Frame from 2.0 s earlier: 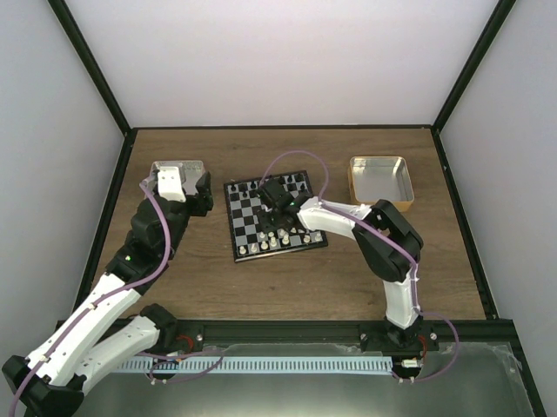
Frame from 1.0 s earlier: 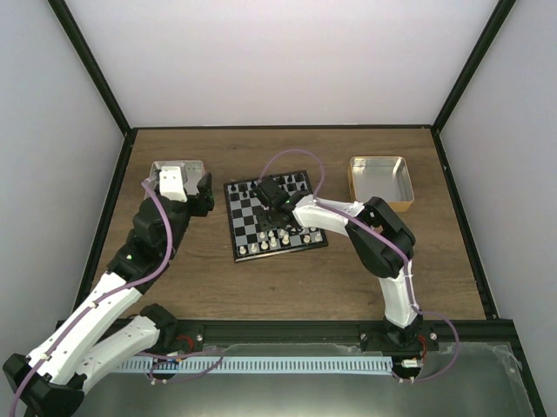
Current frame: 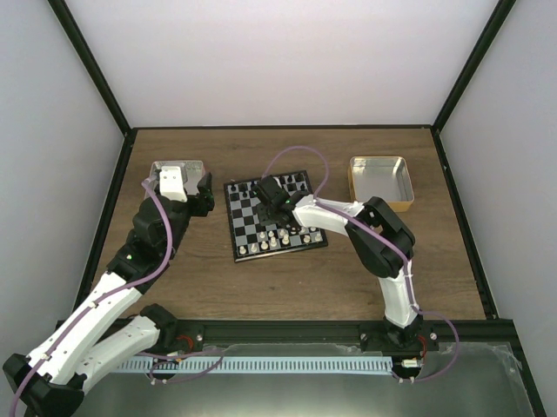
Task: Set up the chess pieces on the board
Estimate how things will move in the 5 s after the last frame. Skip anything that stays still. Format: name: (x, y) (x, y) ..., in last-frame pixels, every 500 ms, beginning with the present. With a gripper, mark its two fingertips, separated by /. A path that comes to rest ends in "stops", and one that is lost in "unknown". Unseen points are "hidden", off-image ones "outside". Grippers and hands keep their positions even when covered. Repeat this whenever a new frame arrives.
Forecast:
white chess bishop: hidden hidden hidden hidden hidden (276, 202) (274, 207) (273, 208) (259, 210) hidden hidden
left gripper: (210, 173)/(200, 182) (210, 173)/(200, 182) (210, 173)/(201, 182) (219, 177)/(211, 186) (238, 189)/(232, 195) (265, 203)/(259, 200) (271, 207)/(266, 201) (271, 208)/(268, 204) (258, 210)/(256, 206) (268, 222)/(264, 219) (289, 229)/(284, 226)
right gripper: (262, 222)/(266, 221) (261, 221)/(265, 219) (260, 219)/(265, 217) (263, 219)/(267, 218) (269, 215)/(272, 212) (277, 202)/(275, 196) (277, 207)/(272, 200) (278, 209)/(271, 200) (301, 211)/(295, 194) (323, 214)/(325, 193) (336, 215)/(342, 194)

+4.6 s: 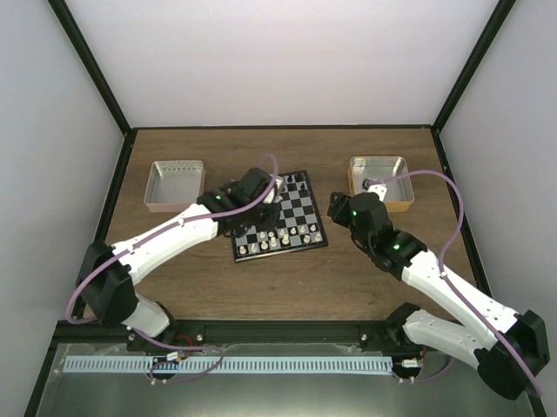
left gripper: (272, 226)/(268, 223) (295, 230)/(290, 228) (312, 234)/(307, 232) (306, 239)/(300, 237) (300, 243)/(295, 241) (300, 241)/(294, 240) (300, 240)/(292, 238) (297, 236)/(288, 233) (274, 216)/(266, 214) (263, 215)/(254, 212) (262, 216)/(255, 214)
right gripper: (329, 215)/(333, 194) (339, 216)/(345, 194) (346, 217)/(355, 195) (347, 218)/(356, 197) (347, 220)/(356, 199) stops

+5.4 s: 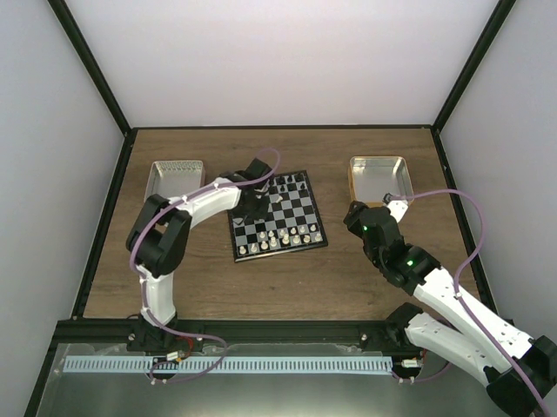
left gripper: (259, 217)/(254, 215) (252, 232)/(247, 230) (253, 236)/(249, 234) (254, 238)/(248, 237) (253, 232)/(245, 230) (241, 209)/(239, 201) (226, 193)/(219, 199) (224, 190)/(216, 197) (225, 190)/(217, 197) (227, 191)/(219, 198) (243, 201)/(237, 200)
right gripper: (345, 222)/(353, 202) (341, 221)/(350, 202) (341, 221)/(350, 202) (341, 221)/(349, 202) (333, 219)/(340, 200) (303, 211)/(303, 192) (275, 207)/(284, 204) (271, 205)/(281, 202) (273, 203)/(280, 200) stops

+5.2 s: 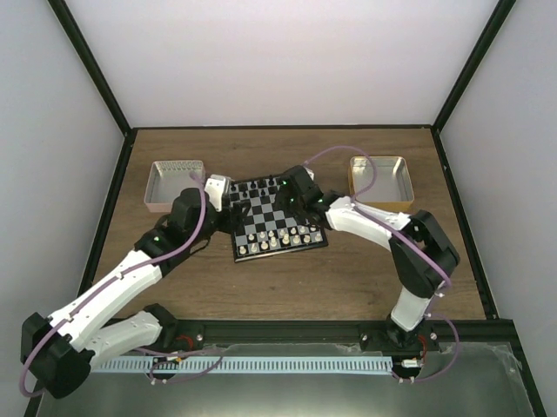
white chess pawn: hidden (265, 205) hidden hidden hidden hidden hidden hidden hidden hidden (241, 240)
left gripper: (251, 206)/(246, 202) (265, 211)/(260, 207) (266, 212)/(262, 208) (267, 212)/(264, 208) (257, 220)/(254, 217) (247, 229)/(244, 225) (242, 235)/(239, 232) (243, 239)/(239, 237) (244, 241)/(239, 239) (245, 241)/(238, 238) (243, 232)/(237, 227)
right gripper: (276, 205)/(278, 201) (268, 204)/(266, 201) (267, 208)/(265, 204) (266, 213)/(264, 207) (276, 211)/(274, 201) (285, 207)/(285, 196) (289, 206)/(290, 195) (290, 209)/(289, 198) (290, 211)/(289, 200) (290, 213)/(290, 202) (296, 213)/(297, 199)

